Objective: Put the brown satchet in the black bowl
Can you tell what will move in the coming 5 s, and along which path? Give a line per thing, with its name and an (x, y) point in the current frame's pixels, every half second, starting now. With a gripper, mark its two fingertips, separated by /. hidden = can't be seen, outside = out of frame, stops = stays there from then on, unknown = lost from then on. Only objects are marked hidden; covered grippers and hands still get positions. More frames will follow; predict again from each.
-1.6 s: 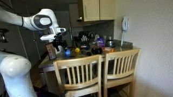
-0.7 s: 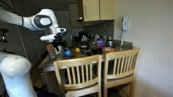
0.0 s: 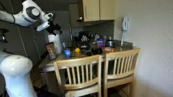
brown sachet: (51, 51) (51, 51) (51, 51) (51, 51) (51, 51) (51, 51) (51, 51) (52, 50) (53, 47) (55, 34) (69, 19)
gripper: (62, 32)/(56, 35) (60, 31)/(55, 34) (51, 28)/(44, 29) (53, 36)/(46, 37) (53, 38)/(46, 39) (54, 46)/(47, 47) (54, 46)/(48, 46) (52, 47)/(50, 47) (54, 43)/(54, 43) (54, 29)/(54, 29) (67, 12)/(67, 12)

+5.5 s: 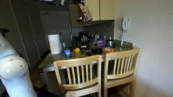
brown sachet: (85, 11) (84, 20) (96, 16) (100, 22) (102, 33) (103, 38) (106, 35) (107, 30) (97, 30) (86, 32) (89, 37)
gripper: (84, 4)/(84, 4) (84, 15)/(84, 15) (95, 11)/(95, 11) (101, 16)/(101, 16) (102, 28)/(102, 29) (102, 36)/(102, 36) (107, 28)/(106, 28) (107, 25)/(106, 26) (94, 22)/(94, 22) (85, 28)/(85, 28) (89, 32)/(89, 32)

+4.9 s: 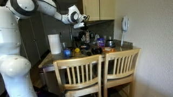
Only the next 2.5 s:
brown sachet: (88, 36) (91, 38) (93, 37) (93, 38) (101, 49) (101, 49)
gripper: (87, 32)/(87, 32) (91, 33)/(91, 33) (93, 32)/(93, 32) (94, 31)/(93, 31) (95, 28)/(91, 30) (92, 24)/(87, 28)

